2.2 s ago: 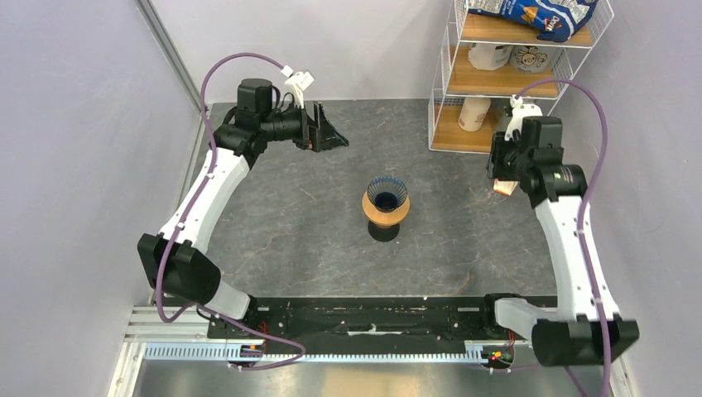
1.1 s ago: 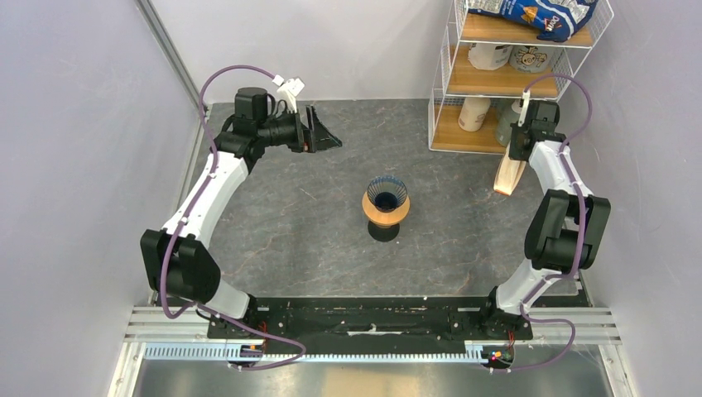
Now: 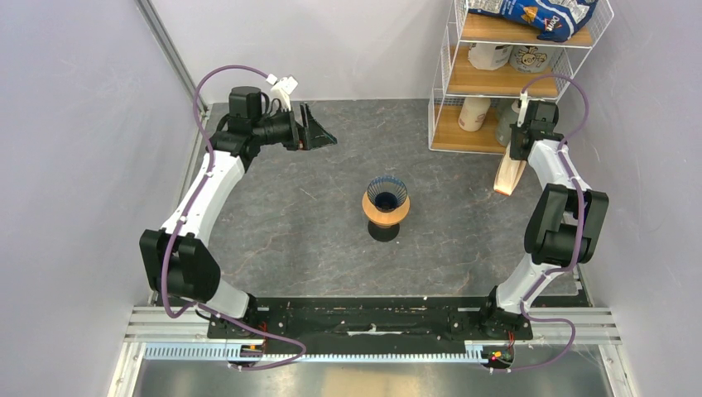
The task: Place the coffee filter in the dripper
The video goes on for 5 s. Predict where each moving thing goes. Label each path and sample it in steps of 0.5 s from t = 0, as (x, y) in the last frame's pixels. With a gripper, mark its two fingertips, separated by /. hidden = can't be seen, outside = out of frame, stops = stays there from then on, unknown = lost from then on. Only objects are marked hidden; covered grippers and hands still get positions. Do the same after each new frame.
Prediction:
white paper coffee filter: (514, 158) (514, 158) (514, 158) (514, 157) (513, 156) (495, 127) (435, 137) (423, 117) (409, 114) stops
robot's left gripper: (320, 140)/(335, 140) (319, 139)/(334, 139) (319, 138)/(333, 138) (319, 139)/(334, 137) (320, 138)/(335, 136) (323, 124)/(336, 127) (365, 139)/(371, 159) (393, 124)/(410, 147) (389, 115)/(408, 134) (383, 116)/(402, 134) (388, 119)/(406, 137)
robot's right gripper: (521, 155)/(522, 156) (521, 160)/(522, 160) (521, 163)/(523, 163) (523, 167)/(523, 167) (528, 159)/(528, 159) (508, 127)/(508, 127) (443, 137)/(443, 137) (431, 118)/(431, 118) (411, 121)/(411, 121) stops

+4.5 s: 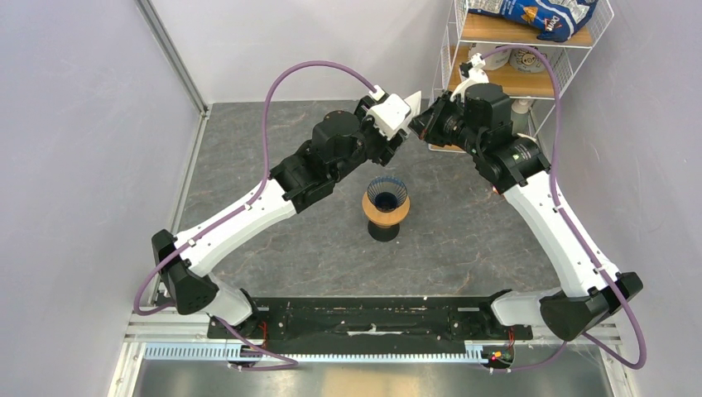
white paper coffee filter: (408, 115) (409, 117) (408, 119) (403, 124) (405, 123) (403, 124) (401, 125) stops
robot's left gripper: (384, 116)/(402, 134) (388, 119)/(405, 137) (390, 119)/(406, 135) (387, 118)/(397, 126) (391, 118)/(391, 118) (392, 121)/(392, 121) (393, 123)/(393, 123) (389, 121)/(389, 121) (384, 119)/(389, 122) (381, 120)/(395, 128) (375, 117)/(379, 118)

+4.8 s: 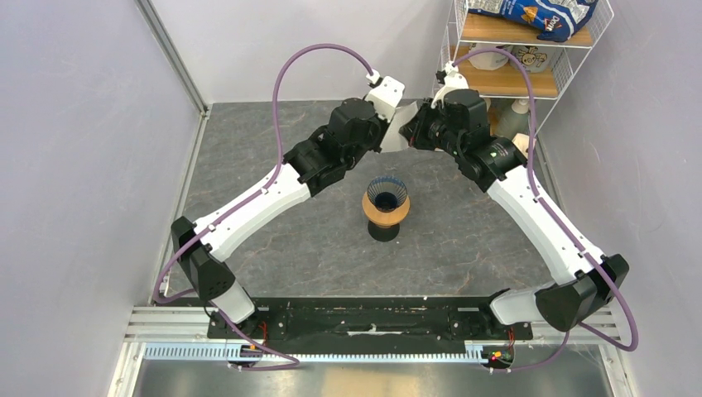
white paper coffee filter: (398, 128) (400, 132) (402, 136) (397, 141) (384, 147) (383, 152) (384, 156) (383, 155) (382, 154) (383, 156) (384, 160)
robot's left gripper: (378, 118)/(383, 121) (381, 123)/(386, 125) (378, 122)/(391, 131) (341, 120)/(353, 149) (356, 138)/(357, 170) (364, 139)/(365, 166) (366, 145)/(367, 159) (366, 135)/(368, 170) (369, 136)/(371, 169) (371, 147)/(373, 166) (372, 154)/(373, 168)
robot's right gripper: (403, 129)/(403, 129) (408, 131)/(408, 131) (406, 133)/(406, 133) (402, 132)/(402, 132) (383, 146)/(383, 146) (377, 151)/(377, 151) (378, 154)/(378, 154) (377, 155)/(377, 155) stops

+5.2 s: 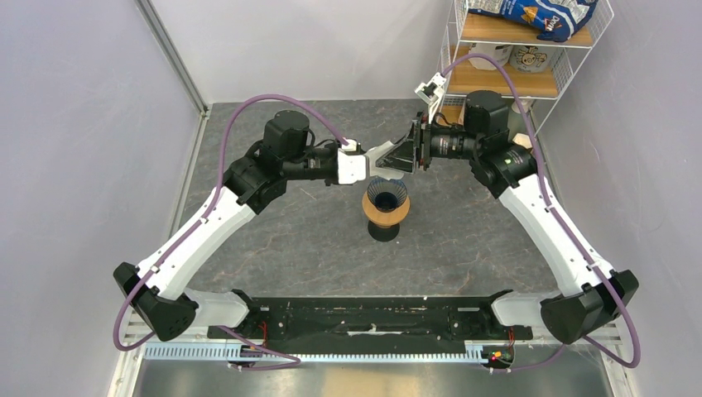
white paper coffee filter: (384, 161) (385, 164) (386, 167) (386, 168) (387, 169) (387, 173) (388, 170) (393, 162) (397, 175) (389, 182) (387, 186)
robot's left gripper: (372, 156)/(373, 170) (373, 163)/(372, 177) (375, 168)/(374, 181) (374, 170)/(374, 182) (375, 175)/(375, 180) (375, 178)/(375, 180) (372, 160)/(373, 192) (346, 148)/(355, 177) (338, 156)/(350, 183) (336, 159)/(348, 186) (332, 157)/(346, 182)
robot's right gripper: (377, 162)/(382, 155) (379, 165)/(383, 154) (380, 163)/(382, 155) (380, 164)/(380, 164) (382, 164)/(382, 164) (382, 165)/(382, 165) (383, 159)/(383, 159) (399, 151)/(399, 151) (406, 172)/(406, 172) (396, 178)/(402, 176) (392, 172)/(406, 164)

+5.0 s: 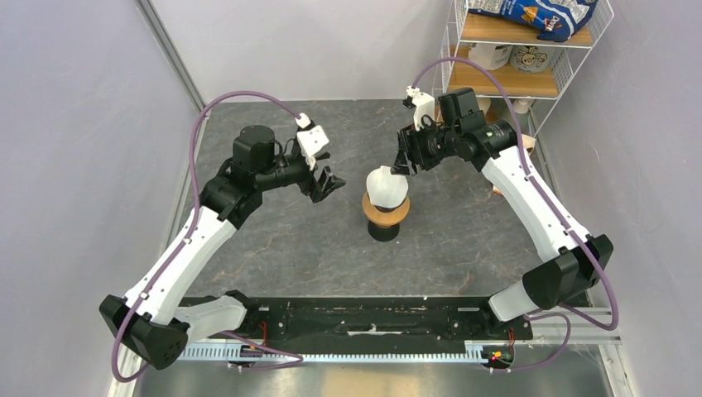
robot's left gripper: (330, 155)/(344, 180) (313, 143)/(331, 155) (349, 169)/(363, 176) (360, 174)/(375, 180) (356, 175)/(372, 182) (356, 176)/(372, 183) (356, 176)/(372, 183) (362, 172)/(377, 180) (344, 157)/(360, 162) (344, 173)/(354, 177) (357, 182)/(363, 184)
robot's right gripper: (392, 171)/(406, 163) (388, 187)/(396, 176) (395, 199)/(400, 190) (397, 198)/(402, 190) (401, 195)/(404, 192) (403, 198)/(405, 195) (403, 198)/(405, 195) (395, 193)/(398, 189) (387, 191)/(392, 184) (396, 175)/(402, 169) (408, 178)/(414, 174)

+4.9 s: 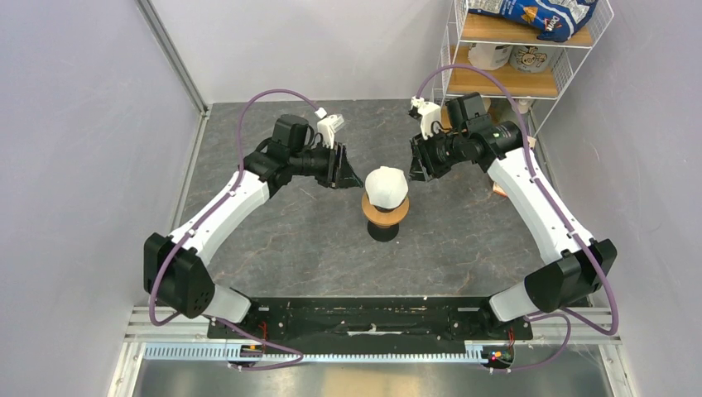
robot's left gripper: (357, 182)/(363, 184) (364, 182)/(371, 184) (370, 183)/(372, 183) (368, 184)/(368, 184) (366, 184)/(366, 184) (366, 184)/(366, 184) (367, 182)/(369, 183) (362, 174)/(376, 179) (322, 147)/(340, 148) (307, 150)/(325, 147) (301, 152)/(319, 148)
robot's right gripper: (408, 178)/(414, 174) (404, 180)/(410, 176) (403, 181)/(406, 179) (405, 180)/(405, 180) (408, 183)/(408, 183) (408, 186)/(408, 186) (406, 186)/(407, 185) (402, 183)/(413, 171) (414, 211)/(433, 192) (411, 230)/(426, 210) (403, 230)/(412, 208)

